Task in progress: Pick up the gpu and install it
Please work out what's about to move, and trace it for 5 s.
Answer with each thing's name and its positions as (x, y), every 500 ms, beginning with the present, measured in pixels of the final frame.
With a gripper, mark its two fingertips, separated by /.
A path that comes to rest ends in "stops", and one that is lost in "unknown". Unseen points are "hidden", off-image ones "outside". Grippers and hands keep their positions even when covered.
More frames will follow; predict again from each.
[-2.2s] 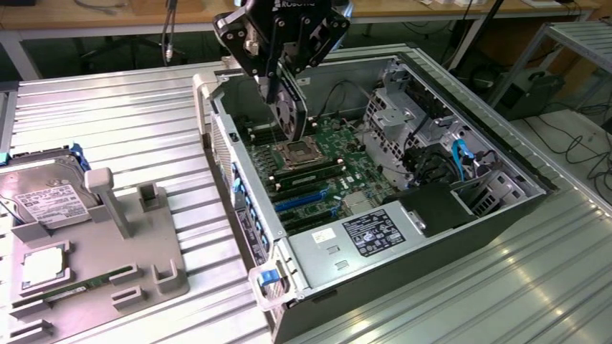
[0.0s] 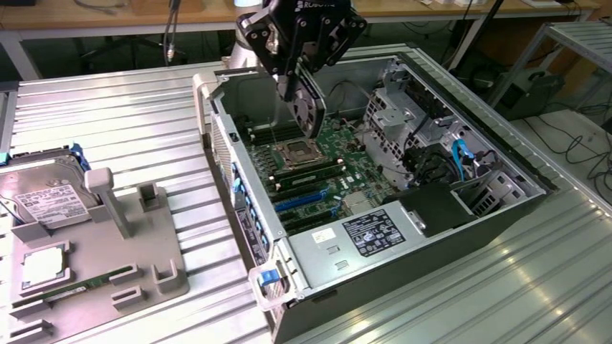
green graphics card with black fan: (295, 86) (300, 85) (304, 85) (310, 84) (317, 83) (325, 82) (334, 81) (344, 80) (353, 79) (360, 79) (364, 78)
gripper: (301, 94)/(287, 97) (304, 94)/(291, 96) (308, 93)/(295, 96) (313, 93)/(300, 95) (320, 92)/(307, 94) (327, 91)/(314, 94) (336, 90)/(323, 93) (345, 89)/(334, 92) (354, 89)/(342, 91) (361, 88)/(350, 91) (366, 88)/(355, 90)

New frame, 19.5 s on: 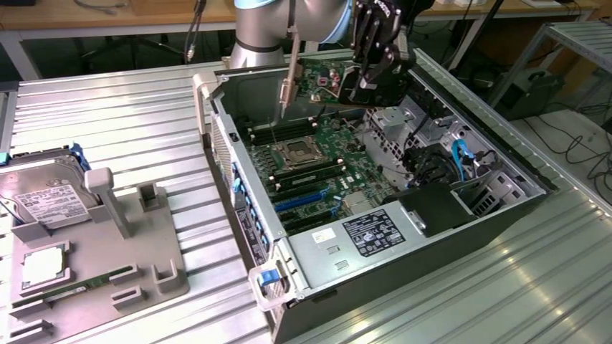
green graphics card with black fan: (343, 81) (343, 82) (343, 83) (343, 84) (343, 85) (343, 87) (343, 88) (343, 89) (343, 91) stops

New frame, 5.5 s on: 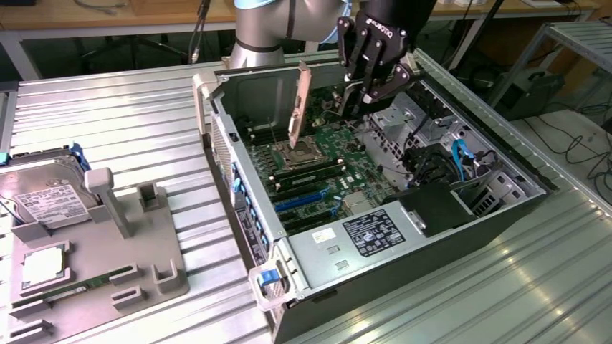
green graphics card with black fan: (340, 100) (336, 111) (334, 118) (334, 121) (333, 123) (333, 124) (333, 126) (333, 127) (332, 129) stops
gripper: (350, 105)/(358, 113) (346, 118)/(353, 127) (345, 121)/(351, 130) (344, 124)/(351, 132) (344, 125)/(350, 134) (343, 127)/(349, 135) (343, 128)/(349, 136) (343, 129)/(349, 138) (342, 131)/(348, 140) stops

